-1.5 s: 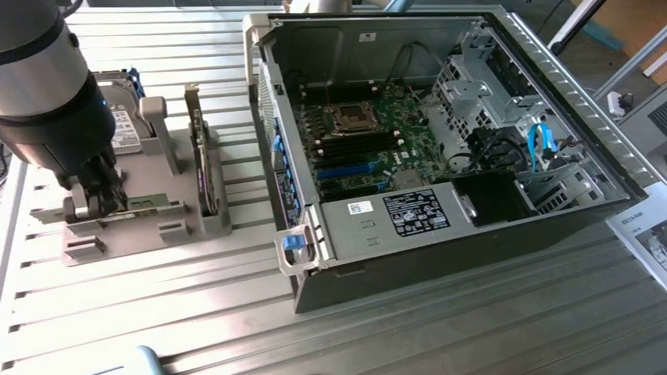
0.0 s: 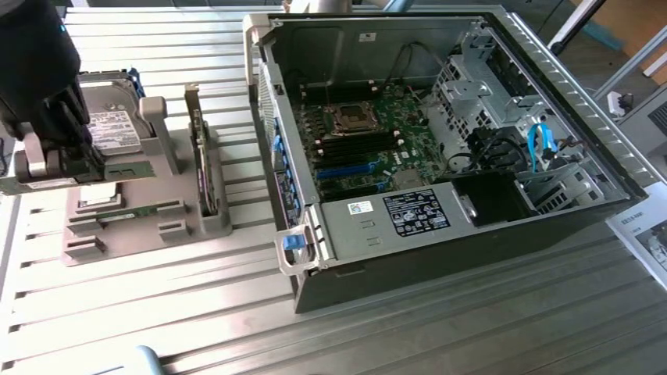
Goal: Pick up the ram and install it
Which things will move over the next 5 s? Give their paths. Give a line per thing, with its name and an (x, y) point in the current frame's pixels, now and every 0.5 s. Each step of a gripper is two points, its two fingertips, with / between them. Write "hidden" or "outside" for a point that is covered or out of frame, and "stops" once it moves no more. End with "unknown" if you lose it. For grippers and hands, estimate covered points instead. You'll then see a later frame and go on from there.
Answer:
green RAM stick: (74, 177) (65, 164) (57, 152) (54, 147) (63, 146) (81, 144) (86, 144) (95, 145) (110, 144) (123, 143) (137, 143)
gripper: (68, 192)/(66, 194) (58, 179)/(57, 181) (46, 162)/(44, 164) (42, 157)/(40, 159) (49, 157)/(48, 159) (67, 158)/(65, 160) (72, 159)/(70, 161) (76, 160)/(75, 163) (88, 162)/(87, 164) (100, 163)/(98, 165) (110, 164)/(109, 166)

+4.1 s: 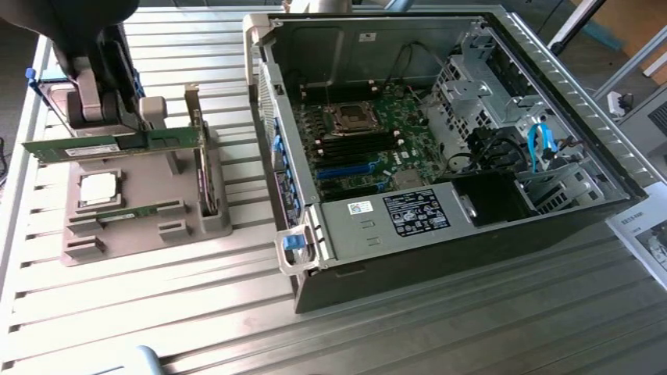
green RAM stick: (113, 144) (126, 143) (140, 143) (146, 142) (153, 141) (160, 141) (179, 139) (198, 137) (217, 135) (235, 133) (260, 131)
gripper: (90, 162)/(89, 164) (102, 163)/(100, 165) (112, 164)/(111, 166) (119, 164)/(118, 167) (123, 164)/(121, 167) (129, 165)/(127, 167) (139, 165)/(138, 168) (152, 166)/(150, 168) (165, 166)/(164, 169) (188, 167)/(187, 169) (212, 167)/(211, 170)

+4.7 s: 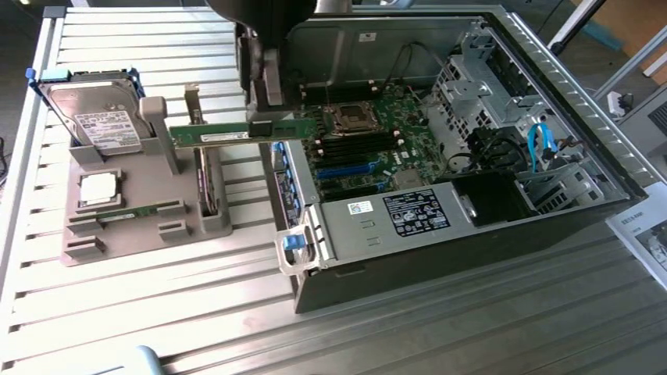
green RAM stick: (243, 132) (271, 130) (300, 127) (325, 125) (345, 123) (366, 121) (378, 120) (390, 119) (403, 118) (415, 117) (431, 116)
gripper: (197, 167)/(197, 170) (221, 168)/(221, 170) (251, 169)/(250, 171) (277, 169)/(277, 172) (301, 170)/(301, 173) (326, 171)/(326, 173) (342, 171)/(342, 174) (354, 171)/(354, 174) (368, 172)/(369, 174) (385, 175)/(385, 178) (397, 179)/(398, 181)

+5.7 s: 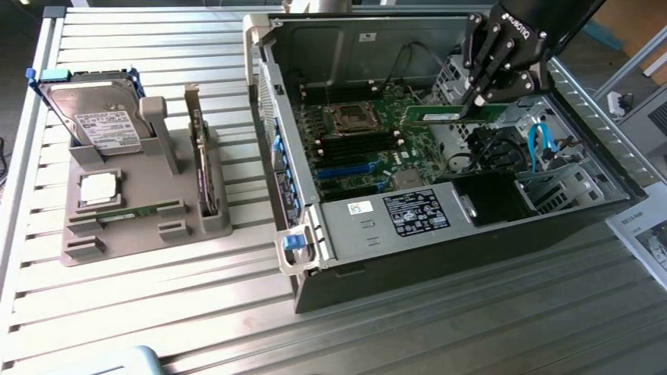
green RAM stick: (454, 115) (454, 101) (452, 91) (449, 83) (449, 83) (449, 83) (445, 85) (432, 88) (420, 89) (405, 95) (391, 102)
gripper: (435, 180)/(436, 182) (445, 173)/(446, 175) (445, 154)/(446, 156) (444, 149)/(445, 151) (444, 149)/(445, 151) (444, 149)/(445, 151) (441, 150)/(441, 152) (427, 152)/(427, 154) (417, 154)/(418, 156) (405, 158)/(405, 160) (388, 165)/(389, 166)

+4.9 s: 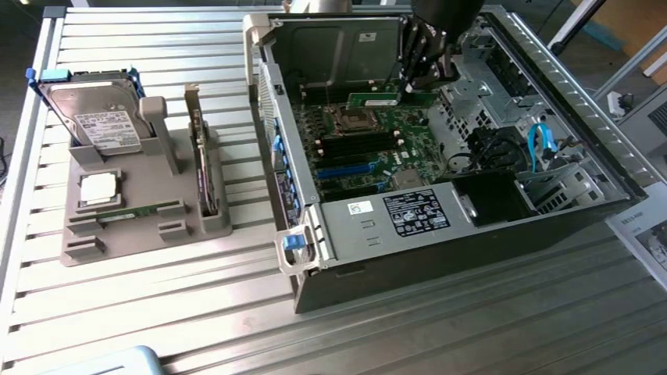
green RAM stick: (392, 101) (388, 108) (383, 115) (379, 123) (374, 128) (371, 131) (369, 134) (367, 136) (366, 138) stops
gripper: (391, 163)/(391, 165) (384, 169)/(385, 171) (380, 177)/(380, 179) (378, 184)/(379, 186) (374, 192)/(374, 194) (371, 196)/(372, 197) (369, 199)/(370, 201) (369, 200)/(369, 202) (367, 203)/(367, 205) stops

